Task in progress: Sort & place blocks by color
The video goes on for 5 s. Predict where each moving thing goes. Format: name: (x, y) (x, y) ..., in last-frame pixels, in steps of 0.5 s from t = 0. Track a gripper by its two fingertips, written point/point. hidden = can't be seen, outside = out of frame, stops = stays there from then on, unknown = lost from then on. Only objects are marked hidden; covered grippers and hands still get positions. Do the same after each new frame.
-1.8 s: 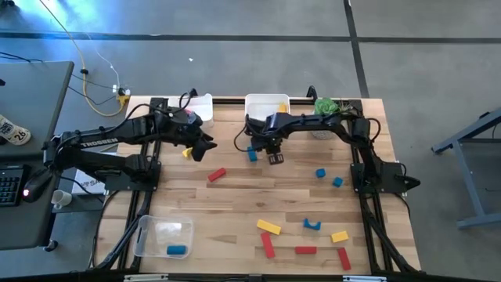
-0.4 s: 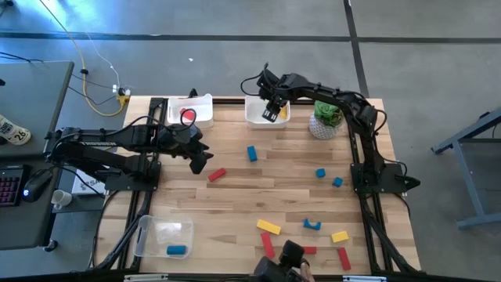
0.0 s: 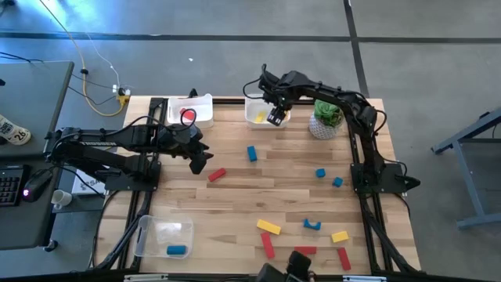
robot's left gripper: (209, 149)/(213, 155) (209, 149)/(213, 155) (209, 149)/(213, 155) (210, 153)/(214, 159) (219, 157)/(223, 164) stops
robot's right gripper: (278, 117)/(283, 110) (277, 138)/(280, 130) (281, 152)/(281, 143) (290, 159)/(290, 150) (307, 166)/(310, 156) (313, 167)/(319, 160) (319, 170)/(327, 165) (316, 172)/(324, 169) (316, 171)/(324, 168) (317, 175)/(325, 172) (319, 174)/(323, 173)

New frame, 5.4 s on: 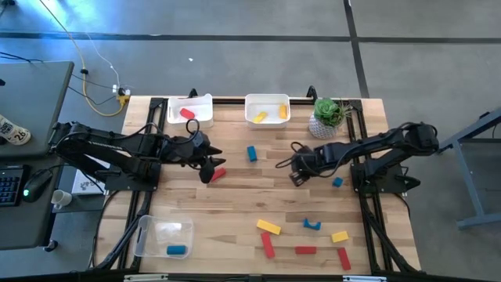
blue cube: hidden (273, 168) (261, 173) (253, 164) (250, 166) (245, 171) (239, 177) stops
robot's left gripper: (223, 153)/(226, 160) (225, 156)/(227, 164) (230, 159)/(231, 167) (230, 150)/(232, 158) (232, 161)/(232, 169) (231, 167)/(230, 176) (230, 171)/(229, 180) (232, 173)/(231, 182) (234, 175)/(234, 184) (238, 176)/(237, 185) (240, 172)/(239, 181)
robot's right gripper: (301, 173)/(304, 171) (272, 171)/(274, 167) (259, 178)/(260, 173) (251, 168)/(252, 163) (250, 171)/(250, 166) (242, 181)/(241, 175) stops

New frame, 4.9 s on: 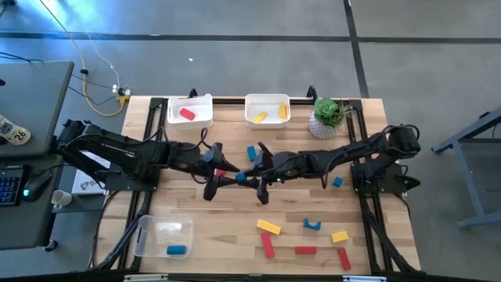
blue cube: (241, 178) (241, 177) (240, 177) (240, 177) (239, 177) (231, 185) (208, 209) (187, 230) (173, 240) hidden hidden
robot's left gripper: (240, 172)/(239, 181) (239, 173)/(238, 181) (238, 172)/(239, 180) (239, 174)/(239, 180) (238, 175)/(238, 179) (232, 180)/(232, 184) (208, 208)/(208, 212) (181, 233)/(180, 237) (172, 238)/(173, 242) stops
robot's right gripper: (239, 183)/(240, 178) (239, 181)/(240, 176) (238, 183)/(239, 178) (238, 182)/(239, 177) (238, 183)/(239, 175) (238, 185)/(240, 172) (239, 181)/(241, 169) (252, 191)/(255, 180) (279, 207)/(283, 196) (302, 220)/(307, 209) (310, 241)/(312, 227)

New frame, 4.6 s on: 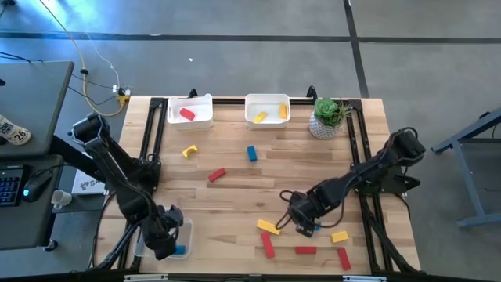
long red block: (305, 250) (305, 250) (305, 250) (305, 250) (305, 249) (304, 246) (302, 238) (288, 215) (272, 188) (259, 159) (252, 152)
robot's left gripper: (169, 240)/(170, 246) (170, 239)/(172, 245) (168, 239)/(171, 246) (169, 239)/(172, 247) (174, 243)/(176, 250) (194, 221)/(194, 228) (220, 188)/(220, 196) (226, 162)/(229, 168) (227, 150)/(230, 155) (226, 144)/(230, 147) (238, 146)/(243, 149)
robot's right gripper: (304, 224)/(309, 212) (310, 245)/(311, 231) (308, 252)/(308, 237) (308, 254)/(306, 239) (310, 255)/(309, 241) (310, 249)/(310, 243) (306, 244)/(306, 240) (290, 219)/(290, 216) (278, 187)/(278, 184) (261, 160)/(261, 157) (255, 154)/(256, 150)

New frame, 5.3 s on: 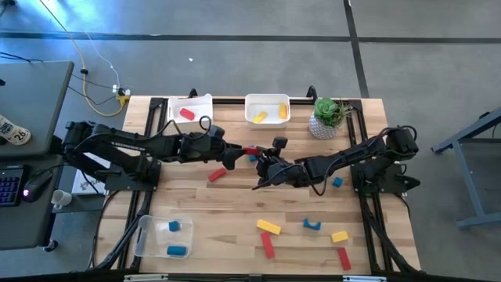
long red block: (253, 151) (253, 150) (252, 149) (250, 147) (235, 134) (210, 115) (200, 112) hidden hidden hidden hidden
robot's left gripper: (242, 147)/(247, 151) (246, 149)/(250, 152) (248, 148)/(249, 148) (248, 147)/(248, 148) (236, 134)/(237, 135) (210, 114)/(211, 115) (199, 108)/(201, 109) (194, 106)/(197, 107) (195, 106)/(199, 109) (197, 105)/(202, 108) (199, 109)/(204, 112)
robot's right gripper: (255, 153)/(256, 150) (255, 152)/(256, 148) (255, 152)/(256, 148) (252, 157)/(256, 148) (256, 149)/(262, 138) (254, 154)/(260, 143) (253, 157)/(259, 146) (259, 164)/(265, 153) (259, 171)/(265, 161) (253, 167)/(259, 157) (243, 155)/(249, 145)

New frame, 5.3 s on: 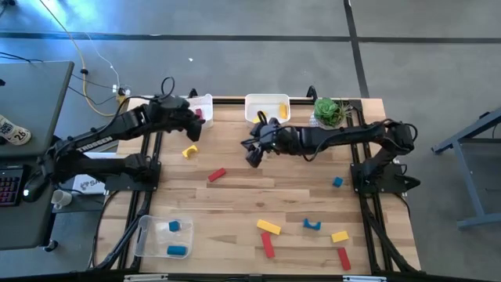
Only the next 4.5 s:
blue rectangular block: hidden hidden hidden hidden hidden hidden (241, 169) (232, 178) (228, 181) (227, 181)
robot's left gripper: (201, 118)/(205, 121) (205, 130)/(209, 134) (206, 133)/(209, 138) (206, 133)/(209, 138) (206, 133)/(209, 138) (206, 137)/(210, 141) (211, 152)/(213, 159) (221, 164)/(220, 174) (223, 168)/(222, 178) (222, 171)/(221, 181)
robot's right gripper: (243, 144)/(250, 135) (245, 153)/(252, 146) (246, 158)/(254, 152) (249, 161)/(257, 155) (253, 160)/(256, 157) (248, 169)/(250, 165) (244, 176)/(246, 172) (237, 186)/(237, 181) (231, 187)/(231, 183) (229, 185)/(230, 180)

